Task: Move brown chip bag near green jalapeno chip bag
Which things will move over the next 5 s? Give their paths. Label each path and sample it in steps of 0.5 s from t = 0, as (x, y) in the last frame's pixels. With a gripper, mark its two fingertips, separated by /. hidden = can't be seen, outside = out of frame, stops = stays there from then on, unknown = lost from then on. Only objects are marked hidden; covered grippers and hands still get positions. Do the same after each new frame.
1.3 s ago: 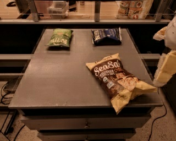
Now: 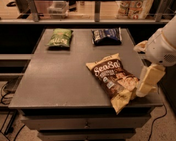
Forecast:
brown chip bag: (118, 81) (118, 81) (118, 81) (117, 78) (117, 75) (116, 67) (108, 50) (101, 38) (94, 38) (88, 39) (85, 40)
robot gripper: (139, 94)/(135, 49) (130, 100)/(125, 57) (123, 102)/(119, 67) (118, 93)/(118, 70) (117, 81)/(117, 68) (115, 64)/(113, 59) (107, 45)/(105, 40) (98, 31)/(97, 26) (92, 31)/(91, 26) (88, 32)/(88, 28) (86, 34)/(86, 29)

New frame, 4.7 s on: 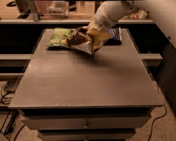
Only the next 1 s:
brown chip bag: (87, 40) (84, 41) (83, 44)
robot gripper: (87, 33)/(87, 29) (86, 35)/(86, 29) (84, 40)/(86, 27)

